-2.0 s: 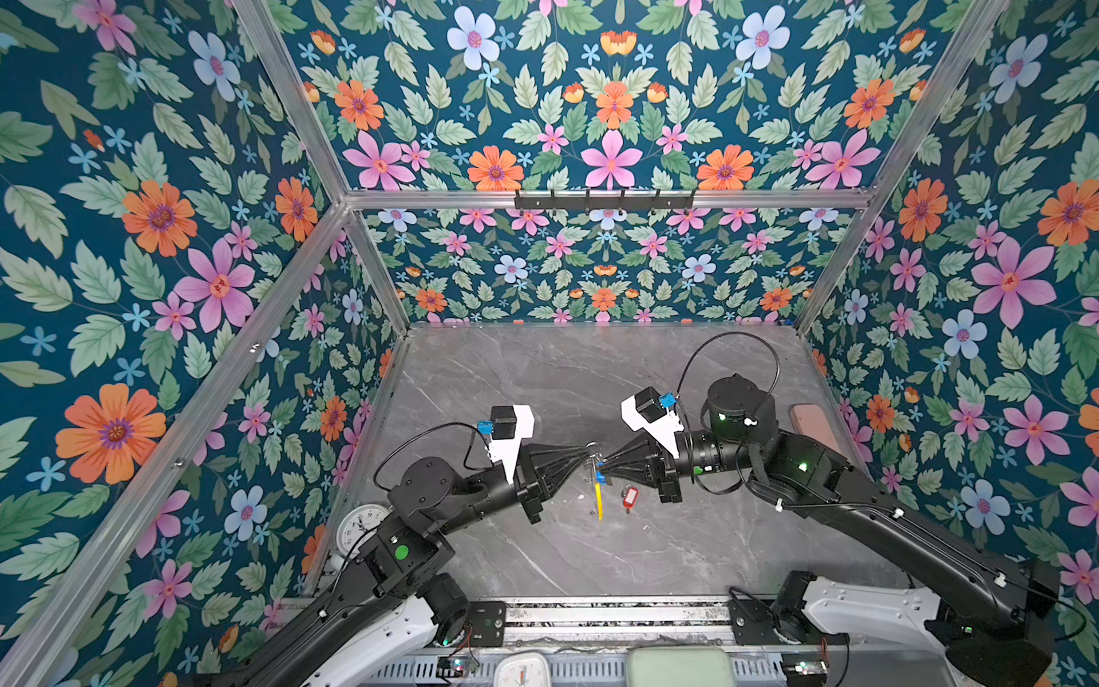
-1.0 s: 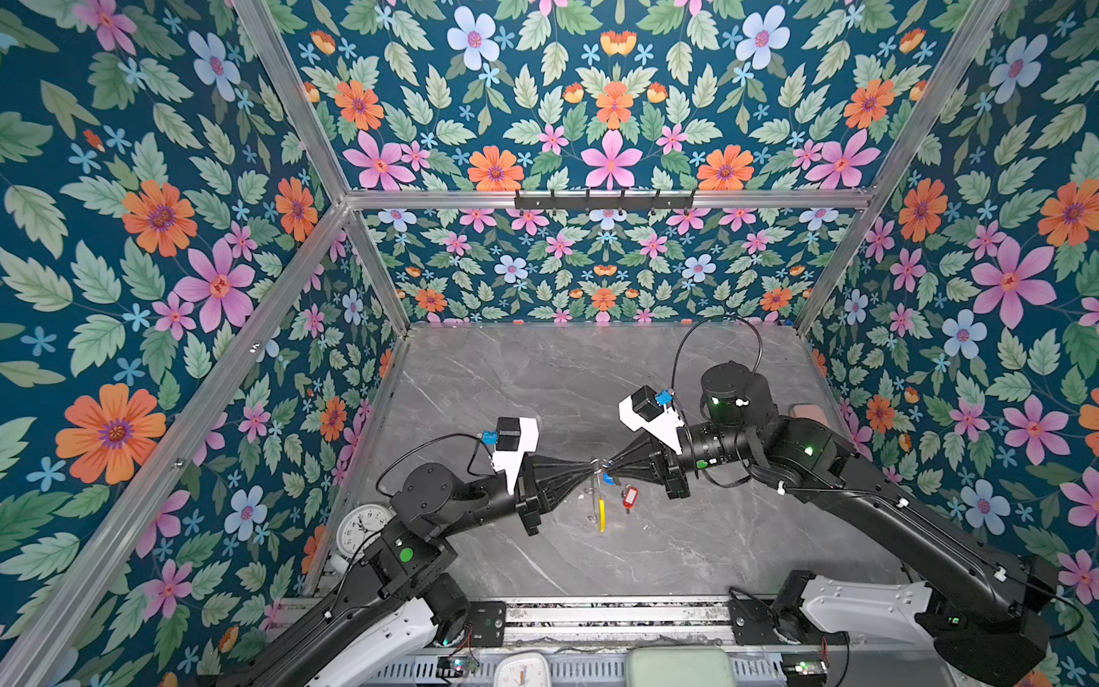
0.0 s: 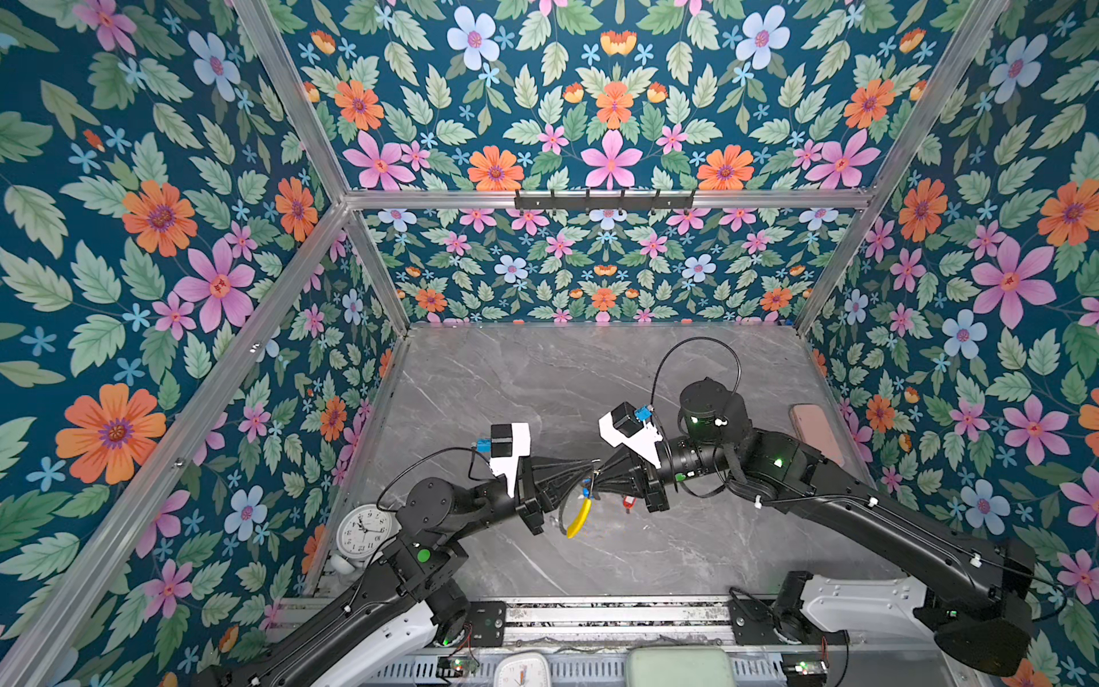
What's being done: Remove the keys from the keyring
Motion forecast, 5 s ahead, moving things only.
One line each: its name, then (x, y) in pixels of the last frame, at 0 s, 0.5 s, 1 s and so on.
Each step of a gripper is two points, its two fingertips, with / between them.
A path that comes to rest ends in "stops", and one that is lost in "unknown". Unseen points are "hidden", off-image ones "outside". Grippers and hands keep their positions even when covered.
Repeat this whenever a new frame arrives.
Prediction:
large metal keyring with yellow sleeve: (577, 503) (603, 493) (590, 499) (586, 487) (588, 480) (602, 487) (619, 498) (613, 510) (616, 511) (610, 509) (594, 505)
key with blue head: (587, 486) (603, 479) (594, 482) (587, 476) (584, 472) (599, 479) (618, 489) (617, 493) (618, 493) (611, 492) (598, 487)
robot's left gripper: (592, 464)/(592, 464) (589, 461)/(589, 462) (584, 459)/(584, 460) (577, 453)/(577, 453) (577, 448)/(577, 448) (571, 438)/(578, 456) (604, 453)/(610, 467) (615, 469)/(616, 474) (616, 473)/(617, 476) (607, 473)/(607, 474) (594, 469)/(594, 469)
robot's right gripper: (587, 486)/(587, 485) (602, 490)/(601, 468) (606, 462)/(607, 436) (591, 457)/(590, 445) (585, 454)/(585, 451) (600, 455)/(600, 454) (620, 473)/(620, 472) (622, 474)/(622, 474) (620, 473)/(620, 473) (622, 476)/(626, 455) (609, 479)/(612, 449)

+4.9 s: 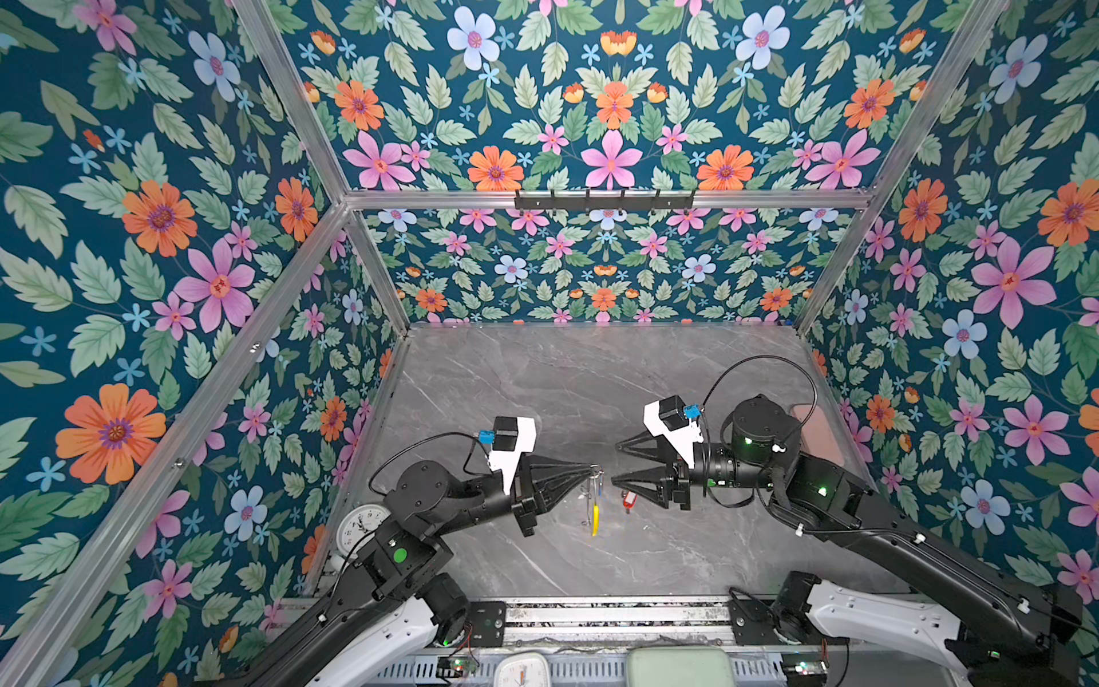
large metal keyring with yellow sleeve: (594, 505) (595, 504) (596, 504) (596, 505) (597, 504) (599, 503) (600, 502) (597, 502) (595, 499) (611, 499) (619, 507)
key with blue head: (598, 488) (598, 485) (598, 485) (598, 486) (597, 485) (597, 483) (596, 482) (597, 479) (599, 478) (613, 486) (623, 493)
robot's left gripper: (592, 469)/(592, 470) (594, 469)/(594, 469) (595, 465)/(595, 465) (595, 462)/(595, 462) (595, 463)/(596, 463) (596, 461)/(596, 461) (593, 462)/(593, 462) (593, 462)/(593, 462) (594, 459)/(594, 459) (599, 450)/(605, 469) (618, 470)/(619, 475)
robot's right gripper: (613, 478)/(616, 449) (602, 478)/(603, 458) (598, 480)/(598, 471) (604, 495)/(604, 473) (608, 465)/(607, 447) (597, 473)/(597, 466) (619, 469)/(617, 445) (604, 463)/(602, 455) (601, 460)/(601, 459) (612, 460)/(612, 459) (625, 476)/(625, 475)

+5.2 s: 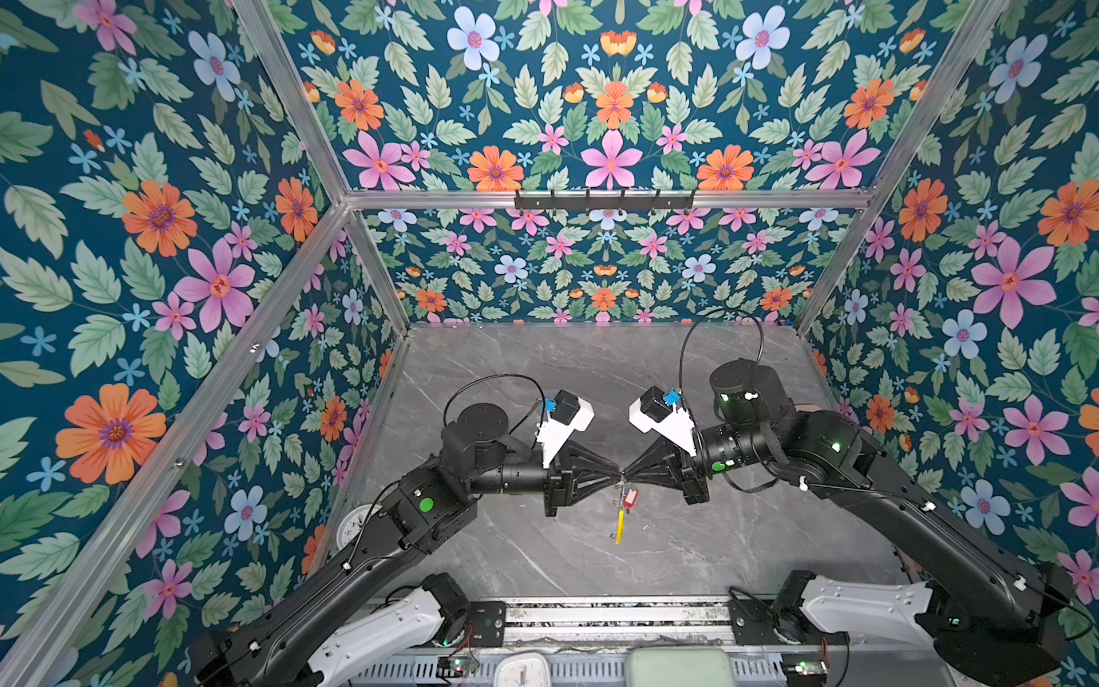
large metal keyring with yellow sleeve: (620, 510) (616, 512) (613, 513) (611, 514) (609, 511) (608, 504) (594, 516) (596, 511) (604, 501) (596, 502) (603, 491)
key with blue head: (623, 495) (621, 493) (619, 492) (614, 492) (609, 491) (605, 482) (597, 488) (598, 487) stops
robot's left gripper: (619, 471)/(621, 478) (620, 473)/(621, 477) (615, 475)/(615, 475) (608, 476)/(609, 476) (607, 473)/(607, 473) (607, 466)/(607, 467) (605, 465)/(605, 465) (604, 470)/(604, 471) (601, 475)/(601, 475) (597, 467)/(597, 467) (598, 463)/(598, 463)
robot's right gripper: (626, 476)/(626, 475) (623, 472)/(623, 472) (624, 476)/(625, 456) (616, 491)/(618, 460) (612, 486)/(613, 470) (611, 480)/(611, 479) (600, 491)/(600, 490) (601, 495)/(601, 490) (628, 478)/(628, 448) (607, 471)/(606, 457) (603, 466)/(603, 466)

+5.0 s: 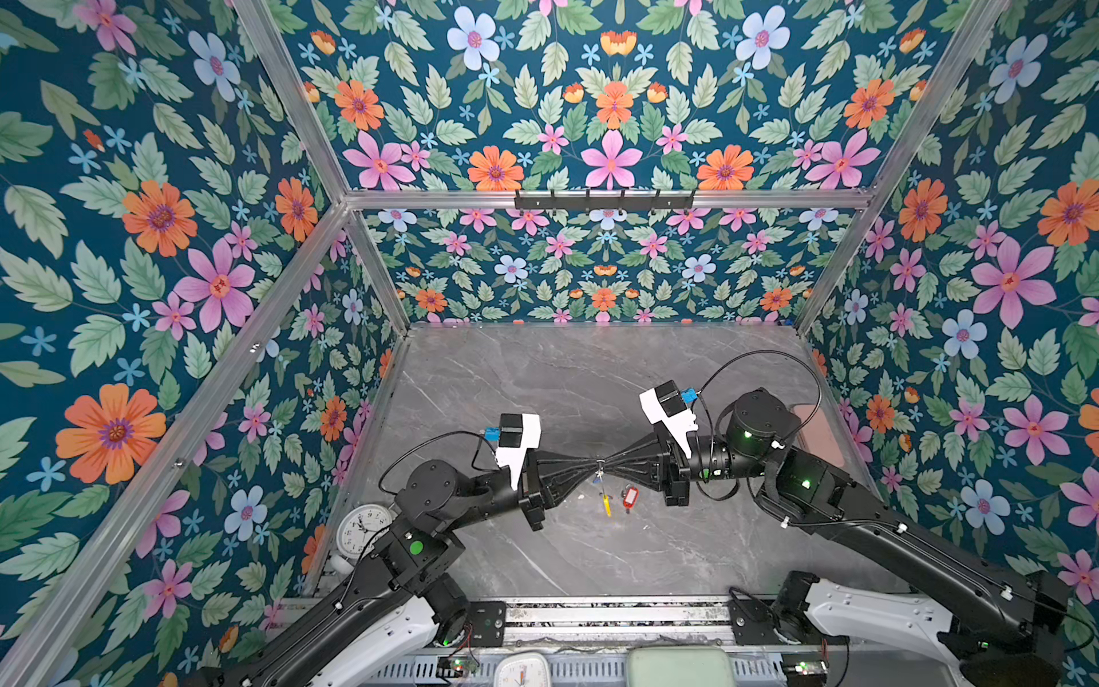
large metal keyring with yellow sleeve: (603, 491) (618, 505) (622, 511) (623, 517) (618, 519) (614, 522) (609, 523) (607, 514) (587, 502) (589, 501) (598, 502)
key with blue head: (598, 479) (622, 491) (626, 499) (625, 502) (621, 503) (616, 504) (613, 502) (608, 496) (595, 486) (603, 481) (603, 480)
robot's left gripper: (598, 463)/(598, 463) (607, 457)/(612, 473) (619, 479)/(620, 484) (620, 480)/(621, 484) (620, 481)/(620, 481) (614, 486)/(614, 486) (613, 486)/(613, 487) (609, 472)/(609, 473) (605, 463)/(605, 463) (601, 462)/(601, 462) (593, 464)/(593, 465)
robot's right gripper: (603, 466)/(603, 466) (619, 472)/(619, 471) (625, 481)/(625, 481) (624, 483)/(624, 482) (621, 480)/(621, 480) (621, 491)/(625, 465) (614, 499)/(614, 479) (612, 491)/(612, 490) (594, 493)/(594, 492) (590, 489)/(590, 485) (631, 479)/(633, 453)

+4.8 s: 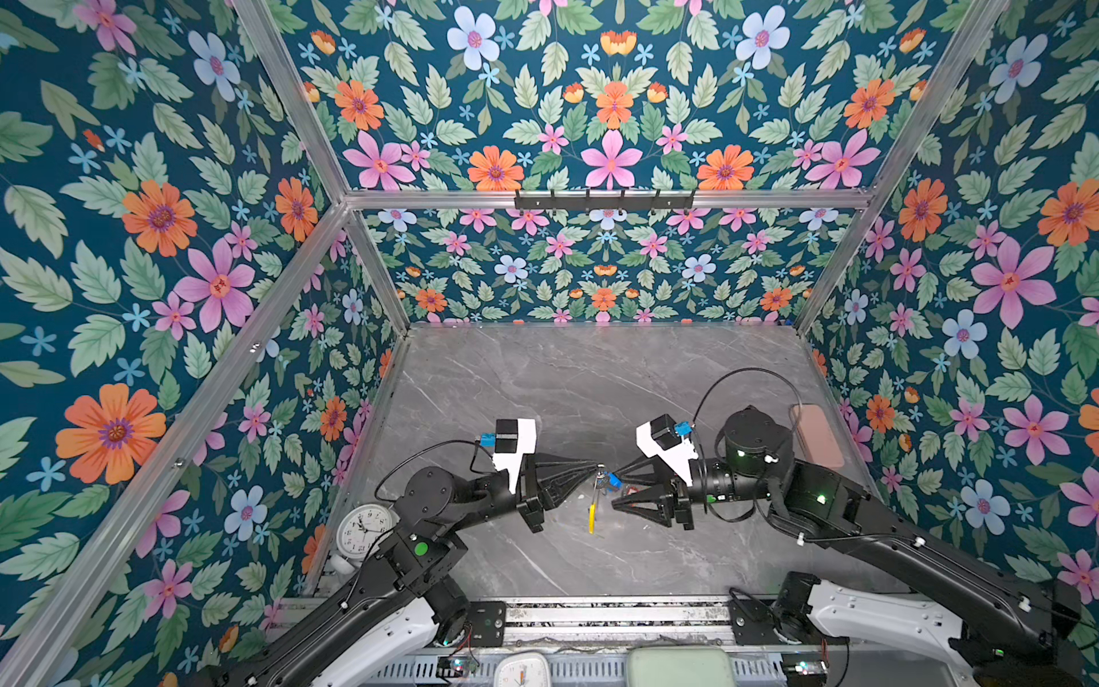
large metal keyring with yellow sleeve: (594, 502) (602, 500) (601, 491) (603, 495) (607, 500) (618, 507) (618, 510) (620, 510) (623, 513) (617, 510) (612, 507)
robot's left gripper: (596, 465)/(596, 465) (589, 458)/(590, 458) (588, 451)/(588, 451) (587, 450)/(587, 451) (590, 444)/(595, 462) (613, 459)/(617, 475) (619, 469)/(621, 480) (622, 474)/(623, 479) (623, 477)/(623, 479) (621, 478)/(621, 478) (612, 470)/(612, 470)
robot's right gripper: (612, 503)/(613, 478) (613, 461)/(613, 437) (601, 463)/(599, 450) (598, 458)/(598, 457) (618, 463)/(618, 462) (628, 471)/(628, 470) (628, 474)/(628, 474) (627, 478)/(627, 477) (626, 477)/(626, 477) (625, 481)/(627, 459) (624, 486)/(628, 459)

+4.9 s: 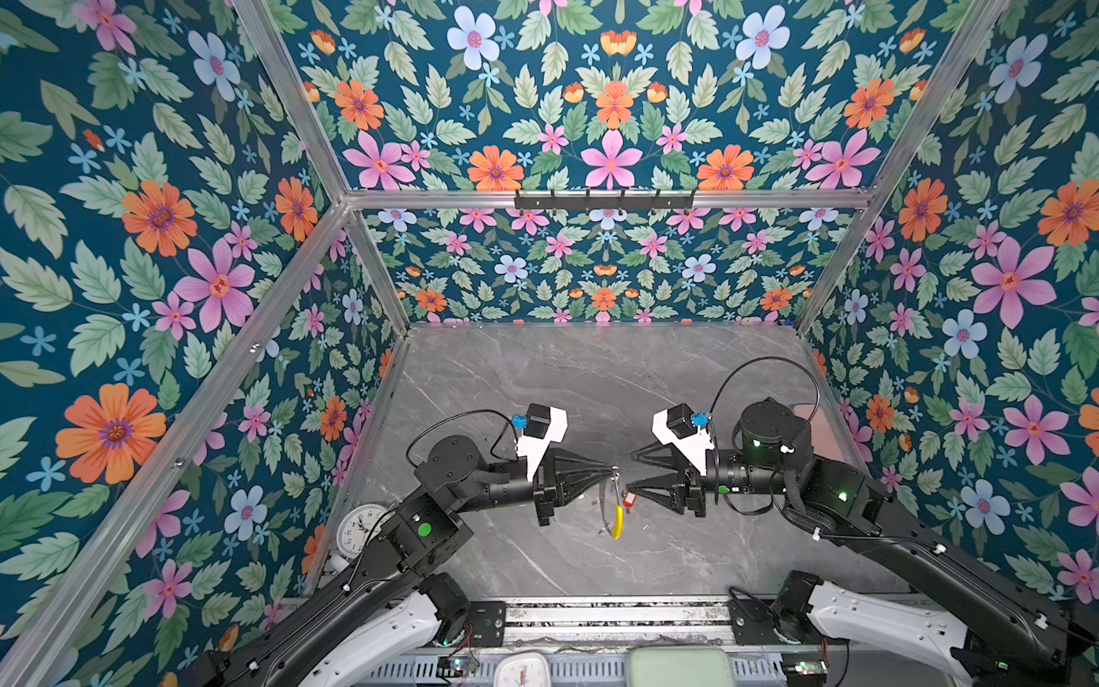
large metal keyring with yellow sleeve: (611, 507) (615, 508) (618, 503) (612, 500) (607, 498) (606, 496) (603, 493) (588, 489) (576, 486) stops
key with blue head: (618, 489) (620, 488) (616, 488) (612, 486) (608, 485) (606, 485) (599, 483) (590, 480) (583, 478) stops
robot's left gripper: (612, 470)/(612, 470) (614, 470)/(614, 470) (613, 466)/(613, 466) (610, 462)/(610, 462) (605, 456)/(605, 457) (605, 457)/(605, 458) (602, 456)/(602, 456) (594, 451)/(594, 451) stops
robot's right gripper: (627, 486)/(632, 459) (618, 488)/(620, 461) (617, 482)/(617, 472) (617, 480)/(617, 479) (610, 483)/(610, 482) (609, 484)/(609, 483) (605, 482)/(605, 481) (593, 478)/(593, 477) (577, 472)/(577, 471) (572, 478)/(572, 477) (575, 481)/(575, 480)

